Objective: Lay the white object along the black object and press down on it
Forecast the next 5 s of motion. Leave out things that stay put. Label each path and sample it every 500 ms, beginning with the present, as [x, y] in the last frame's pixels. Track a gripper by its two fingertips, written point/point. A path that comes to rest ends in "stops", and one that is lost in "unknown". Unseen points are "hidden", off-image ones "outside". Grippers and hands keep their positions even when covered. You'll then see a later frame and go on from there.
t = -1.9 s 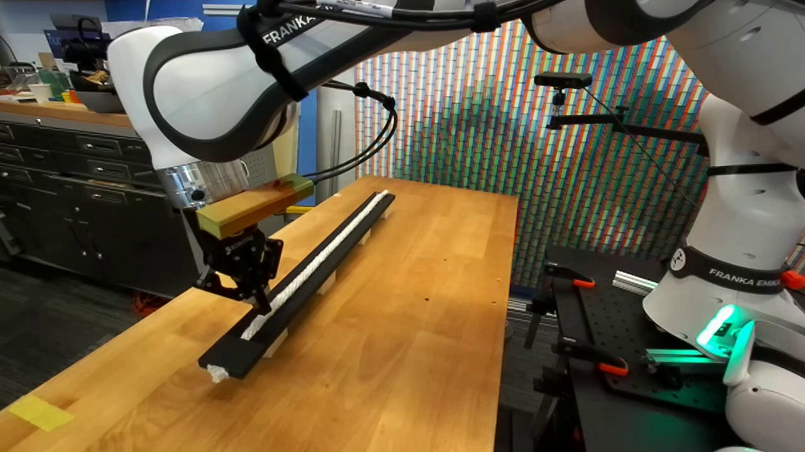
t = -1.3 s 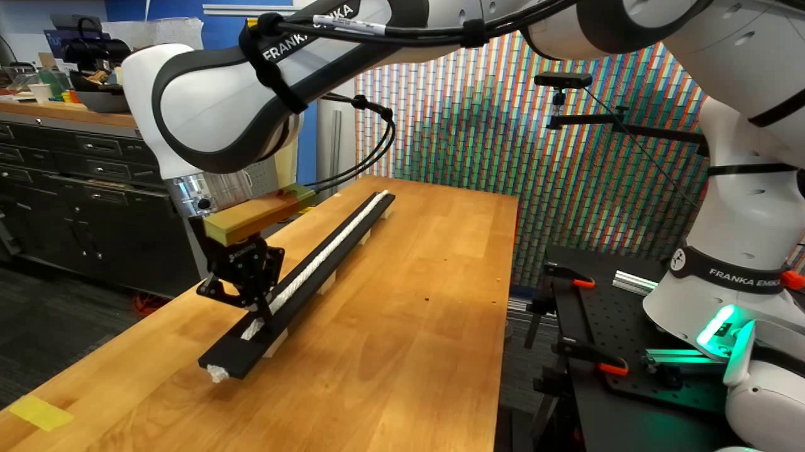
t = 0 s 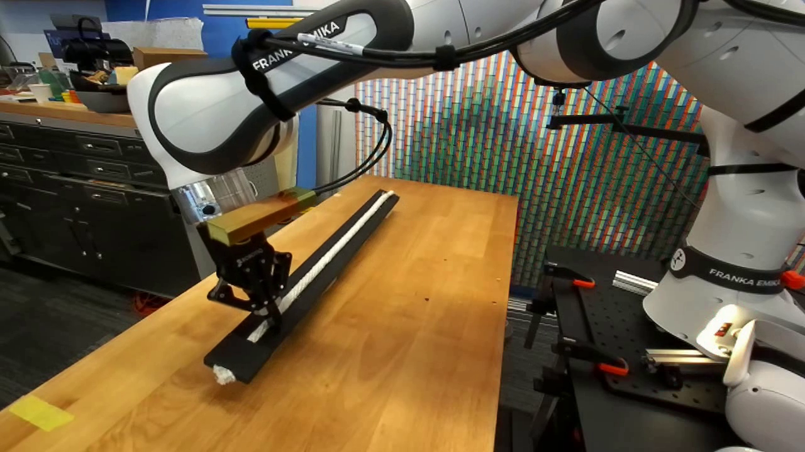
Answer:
gripper: [279, 321]/[278, 322] [269, 310]/[268, 310] [262, 298]/[262, 298] [260, 295]/[259, 295] [235, 268]/[234, 268] [266, 279]/[265, 279] [281, 293]/[281, 293] [280, 297]/[280, 297] [282, 299]/[282, 299] [282, 298]/[282, 298] [282, 282]/[282, 282]

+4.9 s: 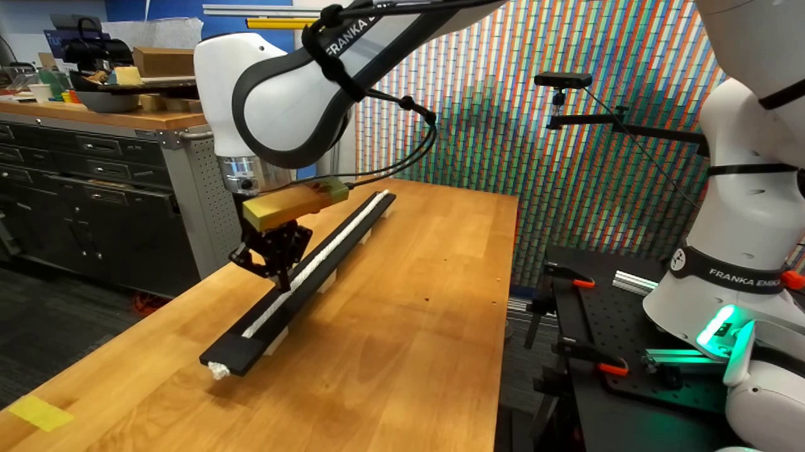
gripper: [285, 289]/[285, 289] [273, 275]/[273, 275] [286, 276]/[286, 276] [294, 281]/[293, 282] [295, 285]/[294, 285] [294, 284]/[294, 284] [295, 279]/[294, 279] [293, 274]/[293, 274] [299, 272]/[299, 272] stops

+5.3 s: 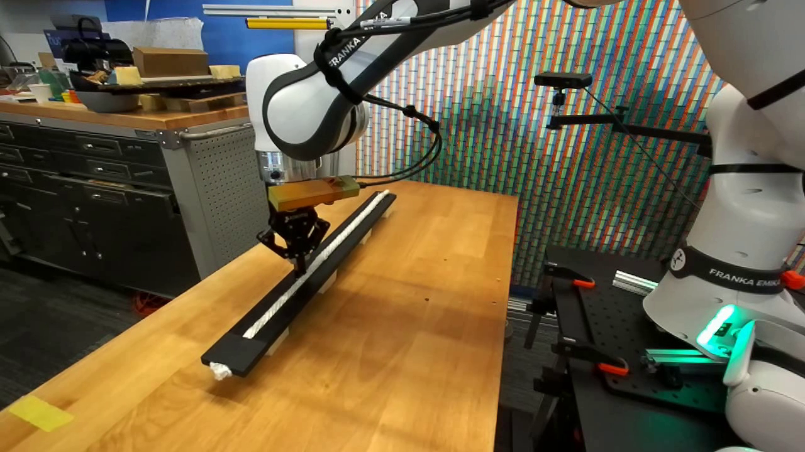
gripper: [302, 273]/[302, 273] [300, 264]/[299, 264] [303, 257]/[303, 257] [312, 267]/[311, 267] [315, 272]/[315, 273] [314, 271]/[314, 272] [312, 258]/[311, 258] stops

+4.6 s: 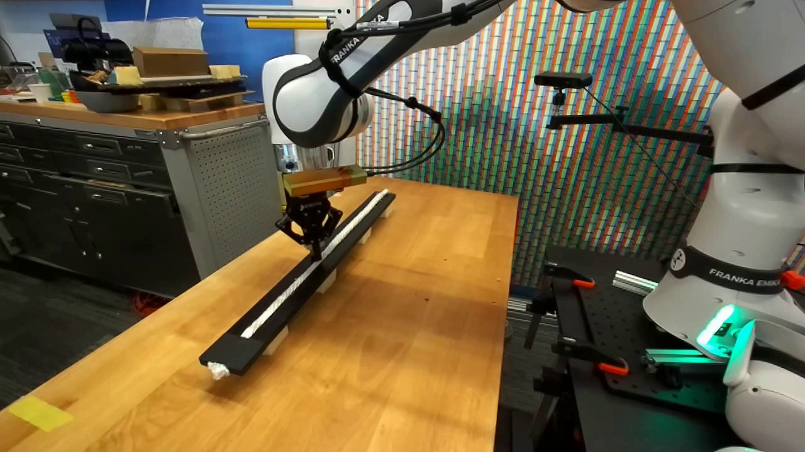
gripper: [318, 259]/[318, 259] [317, 253]/[316, 254] [321, 244]/[321, 244] [332, 249]/[331, 250] [331, 250]/[330, 251] [328, 248]/[328, 249] [329, 241]/[329, 241] [340, 238]/[339, 238] [339, 240]/[339, 240] [338, 240]/[338, 240] [337, 232]/[336, 232]

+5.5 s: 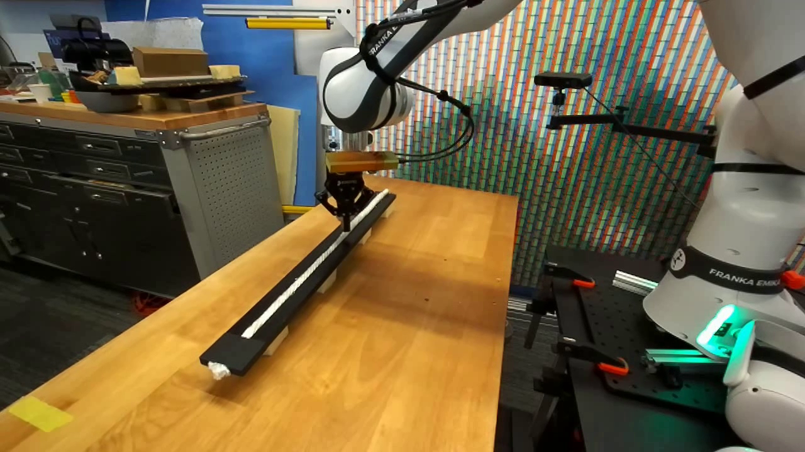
gripper: [347, 231]/[347, 231] [350, 236]/[350, 236] [349, 235]/[349, 235] [352, 232]/[351, 232] [352, 219]/[352, 220] [355, 221]/[355, 221] [354, 228]/[353, 228] [353, 227]/[353, 228] [356, 220]/[355, 220] stops

